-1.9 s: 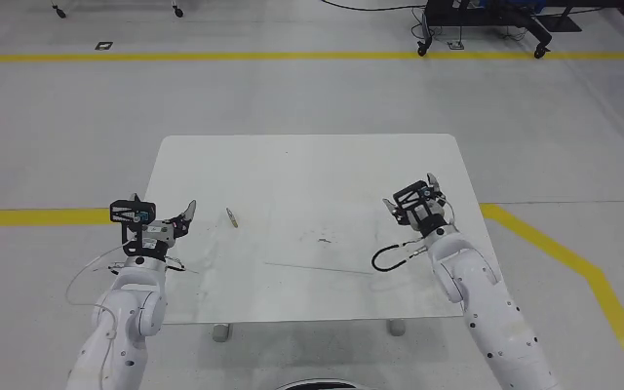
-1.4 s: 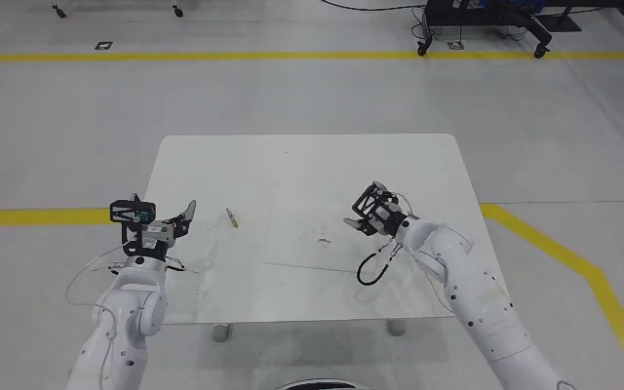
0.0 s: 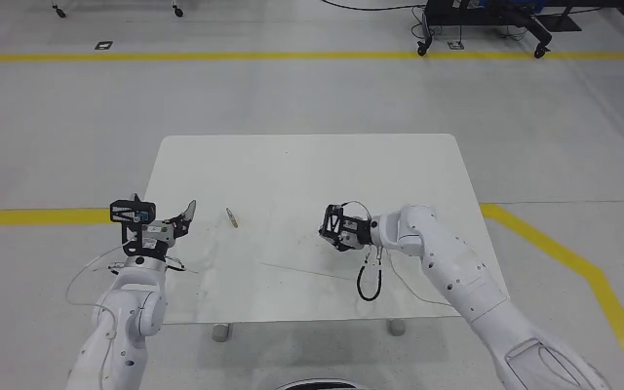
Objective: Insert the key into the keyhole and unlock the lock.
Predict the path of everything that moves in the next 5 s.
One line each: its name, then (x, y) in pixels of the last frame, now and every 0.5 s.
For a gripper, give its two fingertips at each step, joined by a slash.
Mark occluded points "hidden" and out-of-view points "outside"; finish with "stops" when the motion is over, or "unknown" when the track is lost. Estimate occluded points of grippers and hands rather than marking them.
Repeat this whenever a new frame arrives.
small silver key: hidden hidden hidden (362, 195) (351, 195) (343, 194) (326, 187) (323, 186) (321, 188) stops
robot's left gripper: (134, 197)/(198, 203) (134, 198)/(198, 203) (134, 198)/(198, 203) (134, 197)/(198, 203) (128, 196)/(194, 201) (194, 196)/(219, 209) (268, 210)/(262, 217) (304, 203)/(309, 210) (314, 196)/(322, 198) (314, 194)/(320, 195) (317, 194)/(318, 194)
robot's right gripper: (321, 236)/(321, 235) (396, 189)/(396, 188) (399, 188)/(400, 187) (364, 188)/(364, 188) (352, 187)/(352, 187) (340, 186)/(340, 185) (325, 176)/(324, 176) (324, 176)/(324, 176) (322, 177)/(322, 177) (319, 179)/(319, 179) (318, 180)/(318, 180)

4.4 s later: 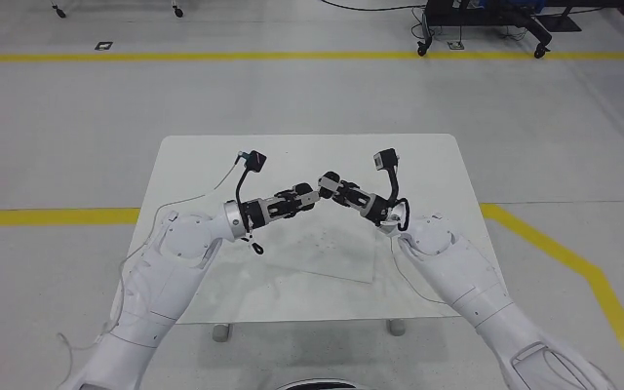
small silver key: (319, 189) (318, 188) (318, 186) (317, 185) (314, 185) (312, 185) (311, 184) (304, 183) (298, 188) (294, 213) (303, 223)
robot's left gripper: (314, 194)/(320, 194) (318, 195)/(318, 195) (310, 187)/(310, 187) (306, 188)/(312, 187) (313, 192)/(317, 192) (313, 190)/(313, 190) (311, 189)/(311, 189) (296, 187)/(296, 187) (294, 190)/(294, 190) (289, 219)/(289, 219) (298, 227)/(298, 227)
robot's right gripper: (320, 179)/(320, 179) (318, 180)/(318, 180) (321, 176)/(321, 176) (320, 180)/(320, 180) (316, 181)/(316, 181) (316, 181)/(316, 181) (318, 181)/(317, 184) (333, 179)/(327, 185) (337, 177)/(338, 179) (341, 238)/(339, 227) (334, 229)/(337, 219)

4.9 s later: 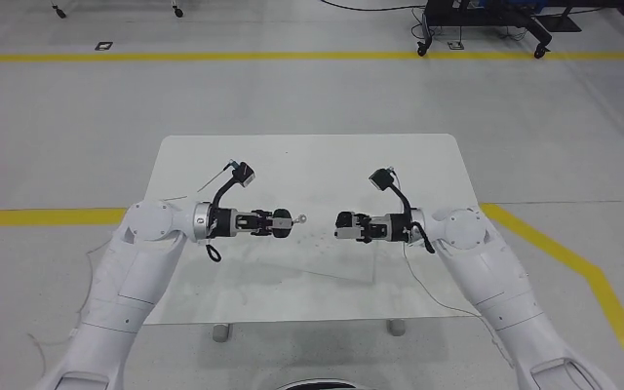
small silver key: (298, 219) (316, 234) (318, 233) (320, 234) (320, 235) (339, 225) stops
robot's left gripper: (294, 223)/(294, 223) (314, 237)/(314, 237) (314, 234)/(314, 234) (315, 234)/(315, 234) (317, 235)/(317, 235) (267, 201)/(273, 200) (219, 208)/(248, 219) (209, 199)/(244, 223) (191, 186)/(225, 219) (181, 185)/(214, 225) (199, 192)/(221, 238)
robot's right gripper: (338, 234)/(338, 224) (321, 232)/(326, 225) (322, 234)/(322, 234) (322, 237)/(324, 233) (323, 235)/(323, 234) (344, 225)/(344, 225) stops

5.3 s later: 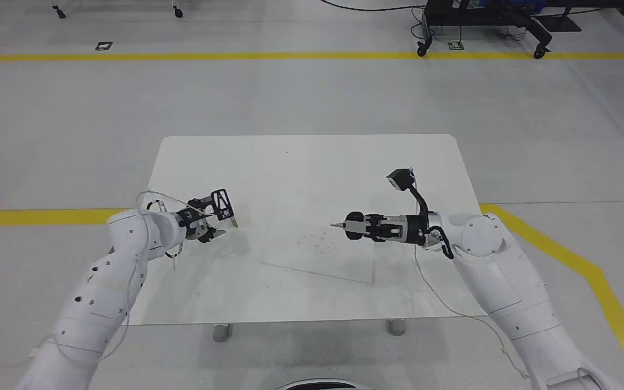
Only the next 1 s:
robot's left gripper: (210, 196)/(224, 236) (226, 203)/(232, 228) (232, 213)/(232, 215)

